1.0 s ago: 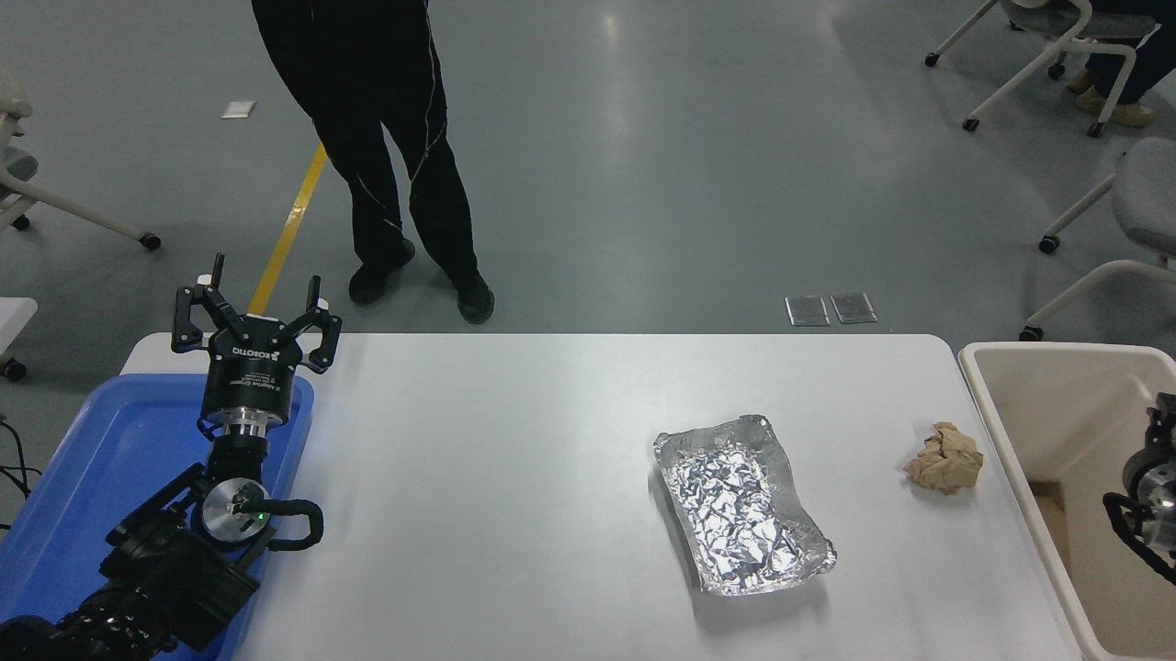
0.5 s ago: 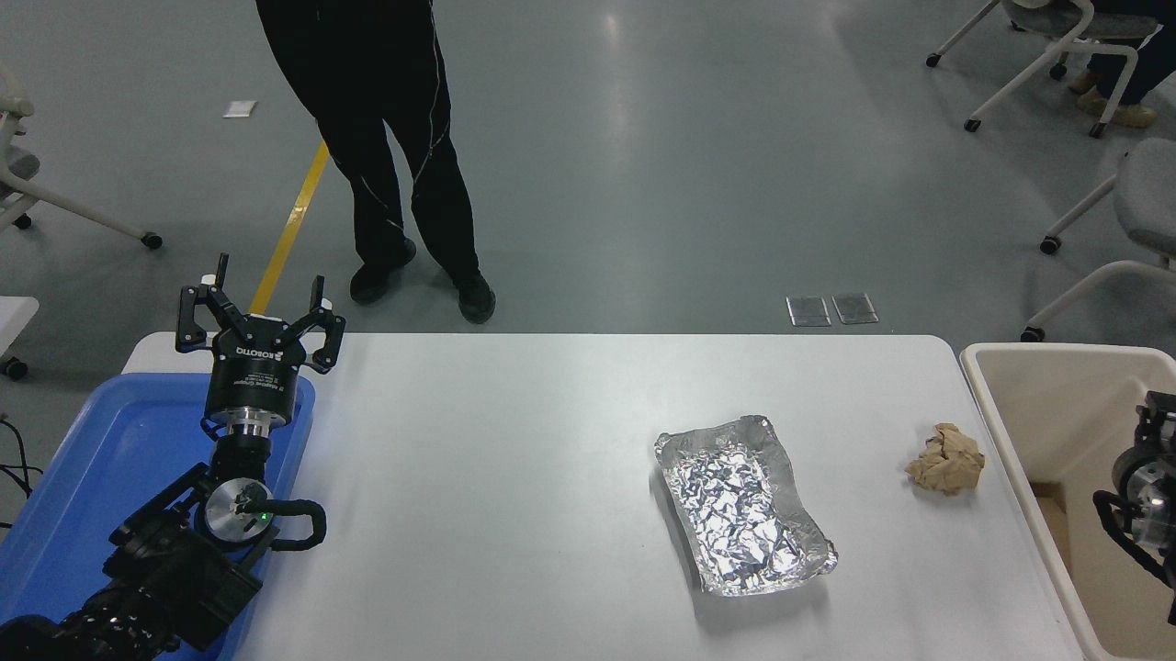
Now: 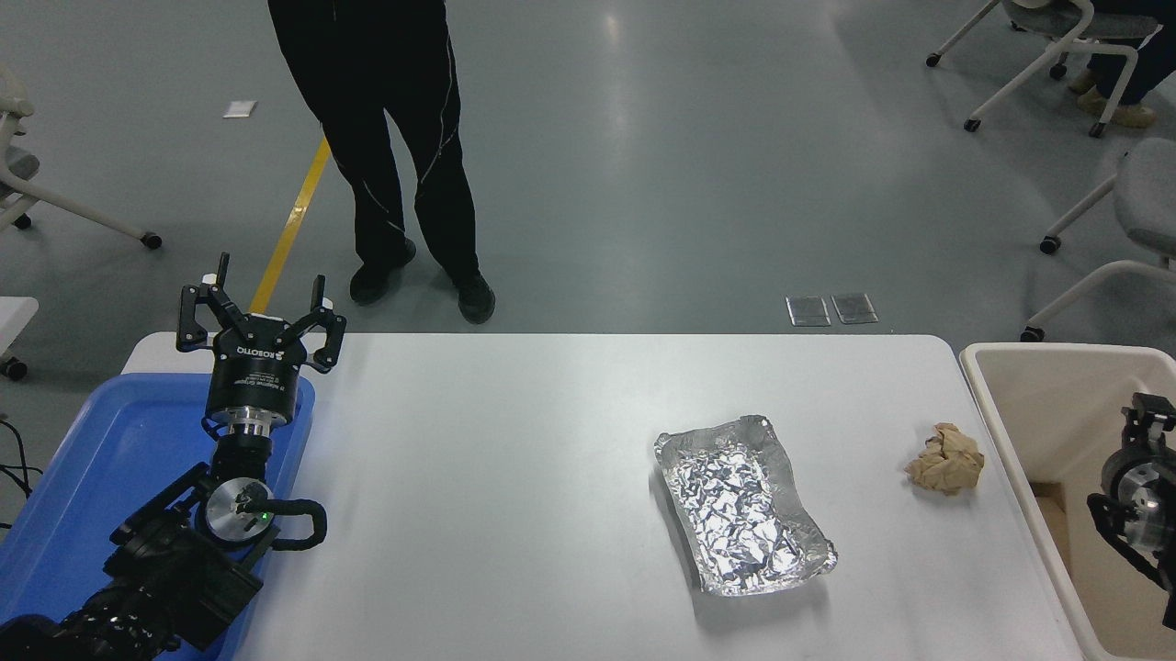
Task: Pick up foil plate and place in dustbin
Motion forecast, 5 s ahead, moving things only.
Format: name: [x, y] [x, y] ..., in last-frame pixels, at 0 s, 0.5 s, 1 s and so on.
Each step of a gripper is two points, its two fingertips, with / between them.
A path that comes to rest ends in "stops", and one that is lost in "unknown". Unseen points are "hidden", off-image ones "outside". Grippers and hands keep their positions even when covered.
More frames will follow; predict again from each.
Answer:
robot's right gripper: [1132, 417]/[1114, 486] [1120, 397]/[1100, 465] [1017, 284]/[1042, 350] [870, 303]/[945, 339] [792, 379]/[894, 387] [778, 397]/[881, 394] [762, 424]/[847, 428] [747, 476]/[818, 476] [746, 493]/[808, 494] [787, 513]/[787, 513] [787, 501]/[787, 501]

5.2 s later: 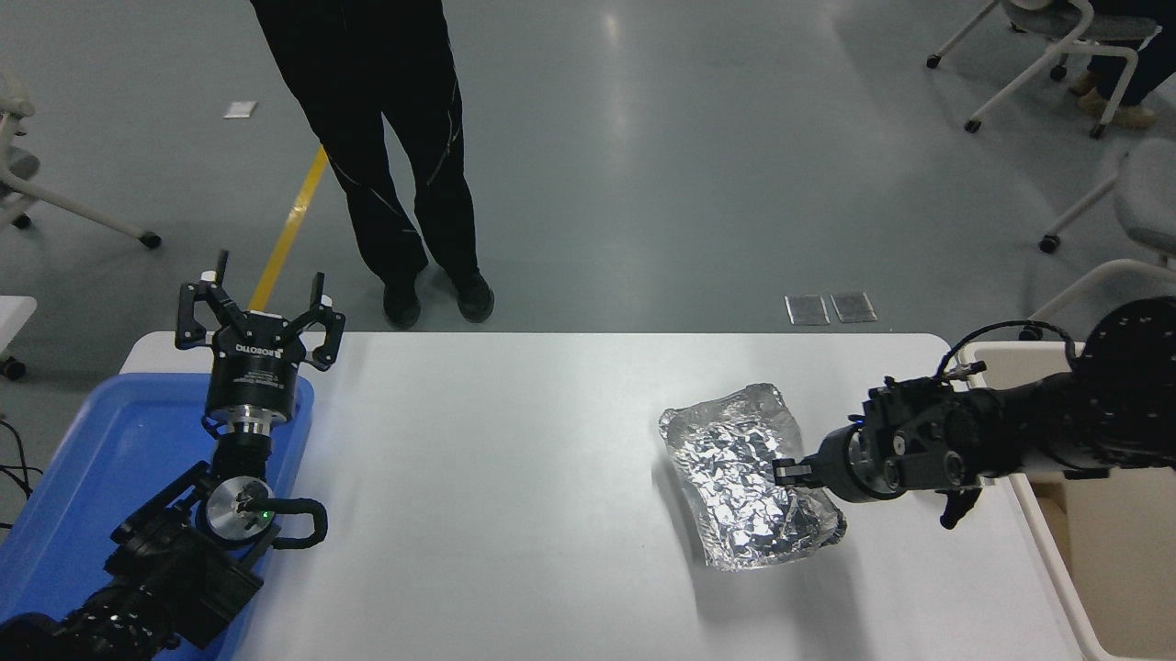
foil plate: [748, 477] [812, 394] [855, 319] [902, 273] [1008, 231] [1068, 331] [1117, 414] hidden hidden hidden hidden
robot's right gripper: [794, 479]/[794, 479] [864, 405]/[864, 405] [912, 328]/[912, 328] [963, 279]/[963, 279] [1050, 266]/[1050, 266] [1096, 364]/[1096, 364] [1167, 459]/[1167, 459] [1158, 475]/outside [1144, 396]/outside [944, 312]/[1013, 348] [784, 394]/[870, 401]

